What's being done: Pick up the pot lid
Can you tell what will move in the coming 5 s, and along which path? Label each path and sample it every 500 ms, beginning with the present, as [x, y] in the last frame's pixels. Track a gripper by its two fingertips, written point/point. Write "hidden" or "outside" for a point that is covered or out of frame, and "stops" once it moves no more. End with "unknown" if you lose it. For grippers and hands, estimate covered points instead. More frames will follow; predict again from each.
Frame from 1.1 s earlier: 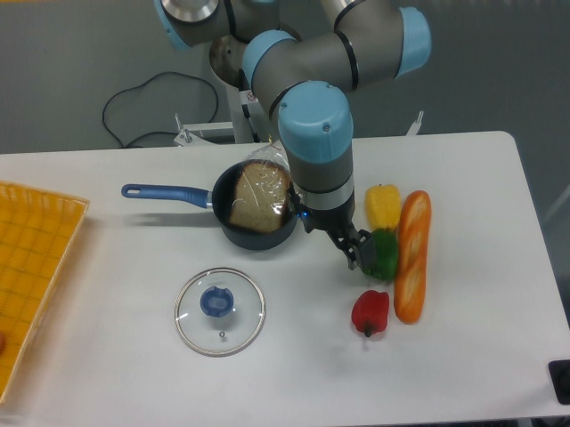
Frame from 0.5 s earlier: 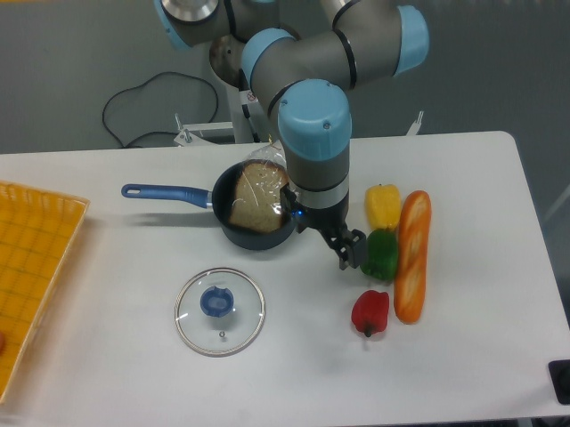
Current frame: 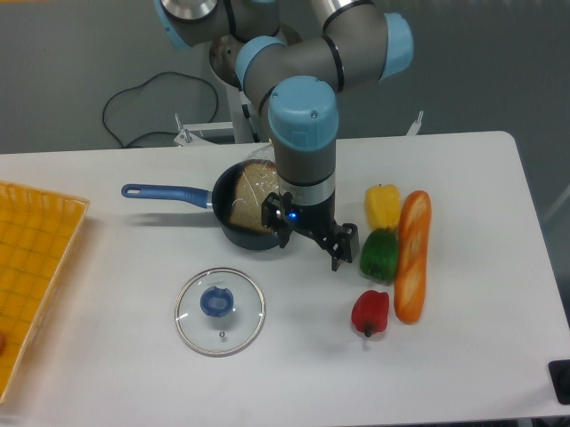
gripper: [335, 268]/[288, 247] [321, 271]/[269, 261] [298, 273]/[245, 271] [266, 271]/[215, 267] [250, 272]/[201, 266] [243, 284]/[195, 277] [238, 295]/[191, 286] [239, 297]/[192, 288] [239, 302]/[193, 293] [240, 303]/[195, 294] [241, 305]/[196, 297]

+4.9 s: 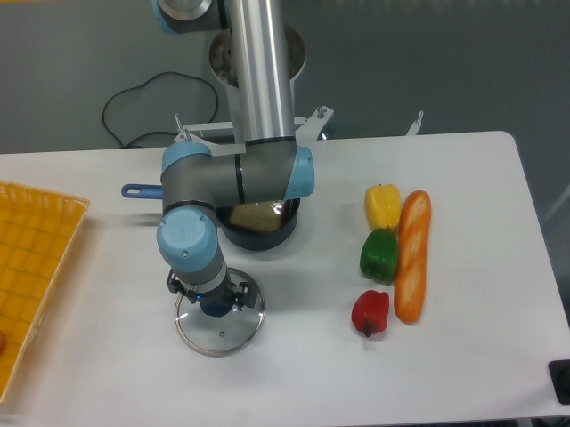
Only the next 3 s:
gripper: [241, 305]/[195, 296] [241, 306]/[196, 297] [236, 308]/[202, 301] [231, 307]/[206, 302] [230, 305]/[207, 301] [231, 304]/[208, 299] [240, 292]/[217, 287]

